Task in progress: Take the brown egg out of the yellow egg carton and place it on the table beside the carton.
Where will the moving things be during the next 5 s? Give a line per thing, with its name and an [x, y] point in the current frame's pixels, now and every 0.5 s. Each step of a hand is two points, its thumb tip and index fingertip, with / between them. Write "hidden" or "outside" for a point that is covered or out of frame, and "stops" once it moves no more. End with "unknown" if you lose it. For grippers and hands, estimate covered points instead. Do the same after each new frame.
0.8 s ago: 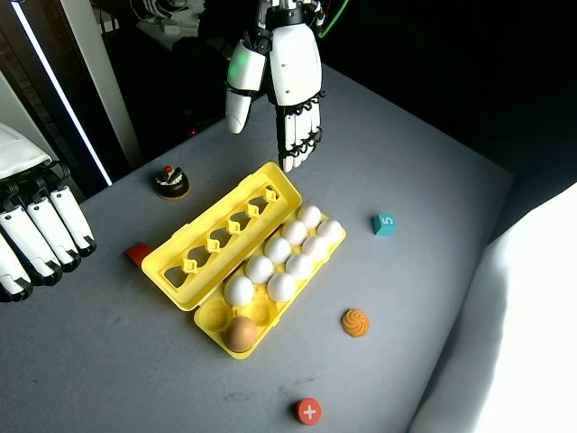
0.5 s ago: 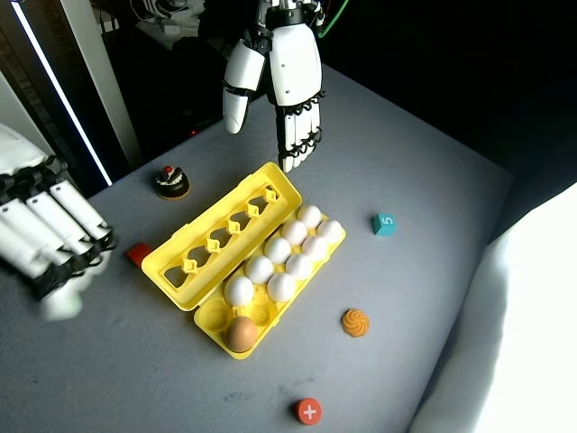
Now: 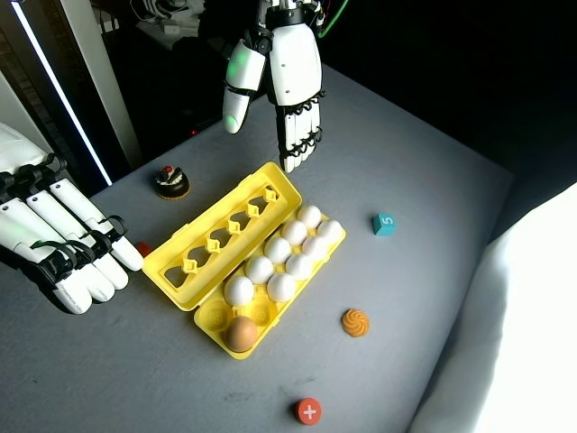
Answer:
left white robot hand: [68, 250]/[138, 265] [88, 266]/[151, 300] [153, 300]/[219, 334] [210, 328]/[273, 360] [226, 331]/[270, 356] [228, 329]/[266, 348] [229, 327]/[263, 343] [230, 325]/[262, 341] [207, 352]/[242, 371] [184, 380]/[223, 402] [177, 388]/[217, 411]

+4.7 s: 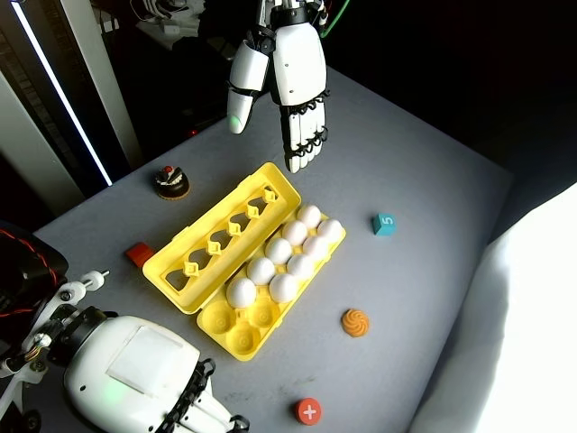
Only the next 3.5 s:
brown egg: hidden hidden hidden hidden hidden [194, 384] [185, 376] [180, 371]
left white robot hand: [175, 391]/[215, 414] [179, 386]/[219, 410] [183, 382]/[223, 405] [185, 379]/[226, 404] [175, 382]/[227, 415] [157, 375]/[215, 415] [106, 331]/[154, 364] [76, 305]/[118, 333]

